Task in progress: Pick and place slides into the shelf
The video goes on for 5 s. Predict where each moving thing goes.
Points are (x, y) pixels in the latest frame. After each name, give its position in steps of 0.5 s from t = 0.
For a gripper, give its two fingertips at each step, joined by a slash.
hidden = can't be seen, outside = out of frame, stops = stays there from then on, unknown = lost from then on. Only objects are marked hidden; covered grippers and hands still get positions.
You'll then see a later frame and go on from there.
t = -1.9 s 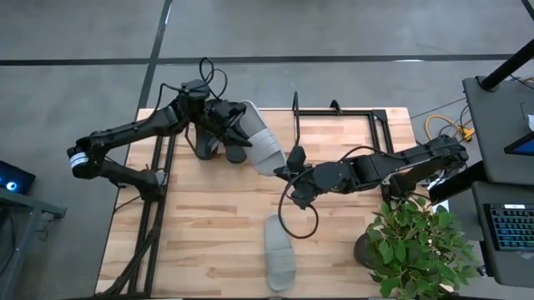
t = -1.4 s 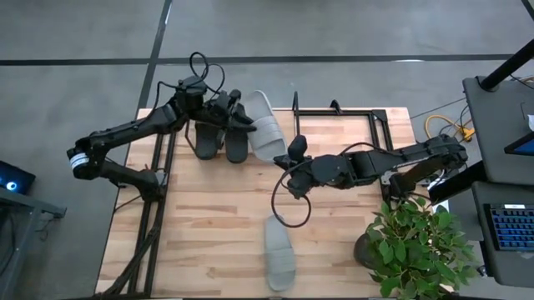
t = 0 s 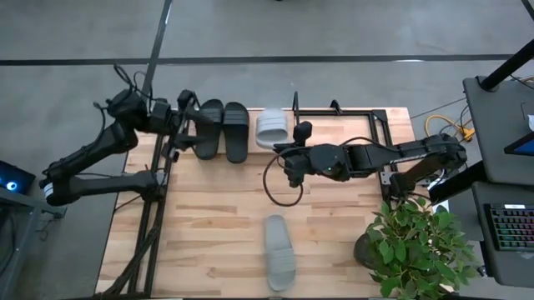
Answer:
light grey slide sandal: (272, 129) (268, 127) (265, 125) (262, 128) (261, 127) (261, 127) (261, 130) (260, 133) stops
robot's left gripper: (213, 122)/(209, 137) (206, 142)/(202, 156) (194, 149)/(189, 163) (195, 150)/(190, 164) stops
robot's right gripper: (274, 146)/(274, 146) (266, 142)/(266, 142) (263, 145)/(263, 144) (263, 146)/(263, 146) (262, 139)/(262, 139) (262, 145)/(262, 145) (262, 153)/(262, 153) (262, 159)/(262, 159) stops

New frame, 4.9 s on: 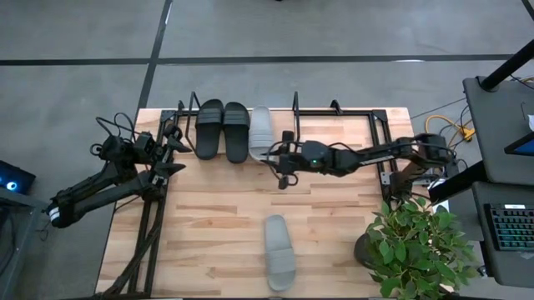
light grey slide sandal: (279, 253) (279, 253) (279, 253) (279, 253) (279, 253) (279, 253) (279, 253) (279, 253) (279, 253) (280, 253) (278, 239)
robot's right gripper: (260, 159)/(261, 155) (267, 165)/(267, 161) (274, 194)/(272, 190) (289, 216)/(286, 213) (290, 234)/(285, 226) (287, 250)/(282, 242) (288, 248)/(284, 241) (289, 256)/(285, 249) (289, 258)/(285, 251) (289, 258)/(289, 258) (289, 248)/(289, 248)

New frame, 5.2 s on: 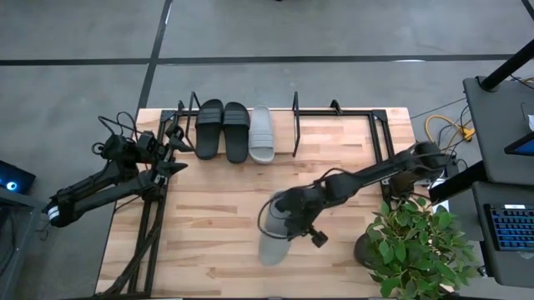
light grey slide sandal: (276, 229) (272, 197) (271, 167) (270, 157) (271, 152) (274, 140) (275, 130) (276, 131) (278, 133) stops
robot's left gripper: (201, 150)/(195, 162) (201, 150)/(196, 162) (202, 150)/(197, 162) (202, 155)/(198, 170) (221, 169)/(218, 184) (249, 170)/(252, 182) (252, 170)/(255, 178) (260, 169)/(261, 175) (258, 160)/(260, 167) (258, 159)/(259, 165) (258, 155)/(259, 158)
robot's right gripper: (288, 240)/(288, 240) (285, 208)/(285, 208) (283, 178)/(283, 178) (281, 169)/(281, 169) (282, 164)/(282, 164) (285, 153)/(285, 153) (284, 143)/(284, 143) (286, 144)/(286, 144) (288, 148)/(288, 148) (289, 146)/(289, 146) (289, 151)/(289, 151)

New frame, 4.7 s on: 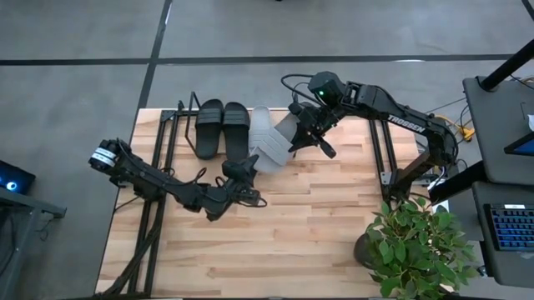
light grey slide sandal: (279, 137) (279, 137) (277, 132) (276, 127) (274, 124) (270, 120) stops
robot's left gripper: (257, 155)/(259, 162) (259, 156)/(259, 157) (256, 154)/(257, 155) (255, 153)/(256, 154) (254, 146)/(254, 147) (247, 143)/(247, 144) stops
robot's right gripper: (289, 150)/(289, 150) (288, 150)/(288, 150) (286, 143)/(285, 141) (285, 117)/(285, 105) (285, 134)/(284, 122) (291, 174)/(290, 164) (284, 176)/(284, 169) (278, 176)/(277, 171) (269, 175)/(268, 169) (267, 164)/(266, 158) (264, 158)/(262, 153)

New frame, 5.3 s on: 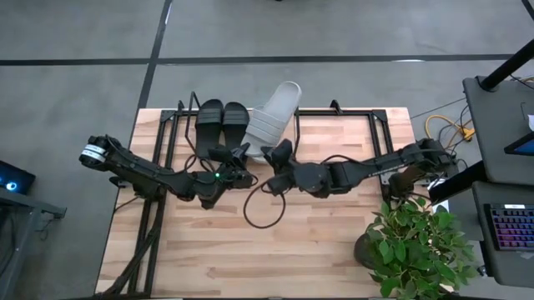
light grey slide sandal: (272, 120) (273, 122) (272, 123) (274, 125) (278, 131) (278, 144) (277, 159) (276, 174) (277, 184) (276, 182) (277, 169)
robot's left gripper: (248, 144)/(249, 144) (249, 145)/(250, 145) (247, 143)/(249, 146) (241, 140)/(244, 145) (232, 137)/(240, 146) (228, 155)/(234, 169) (230, 181)/(229, 197) (241, 181)/(241, 197) (244, 172)/(243, 187) (249, 175)/(246, 190) (249, 176)/(251, 189)
robot's right gripper: (263, 152)/(262, 148) (263, 148)/(263, 147) (263, 149)/(263, 148) (265, 146)/(265, 145) (272, 152)/(272, 151) (277, 185)/(276, 184) (281, 198)/(280, 198) (283, 201)/(282, 201) (285, 213)/(285, 212) (284, 209)/(284, 209) (283, 188)/(283, 187)

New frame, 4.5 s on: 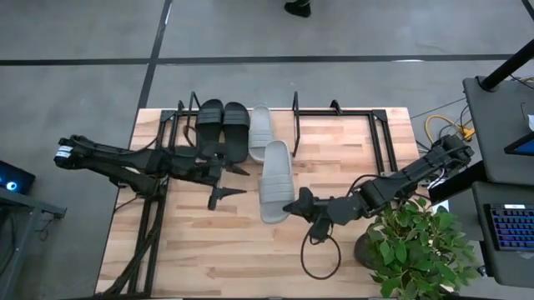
light grey slide sandal: (276, 182) (277, 169) (278, 157) (277, 153) (273, 155) (273, 152) (268, 142) (269, 133) (275, 127) (275, 124) (283, 128)
robot's left gripper: (249, 175)/(246, 190) (249, 176)/(251, 189) (253, 181)/(256, 188) (257, 177)/(261, 185) (260, 174)/(264, 182) (264, 176)/(264, 176) (261, 168)/(262, 169) (264, 157)/(264, 157) (269, 150)/(269, 151) (272, 145)/(272, 146) (280, 150)/(279, 150)
robot's right gripper: (284, 209)/(284, 209) (283, 188)/(283, 187) (282, 183)/(281, 183) (279, 181)/(279, 180) (278, 181)/(278, 180) (278, 180)/(277, 179) (283, 169)/(283, 163) (300, 149)/(302, 142) stops

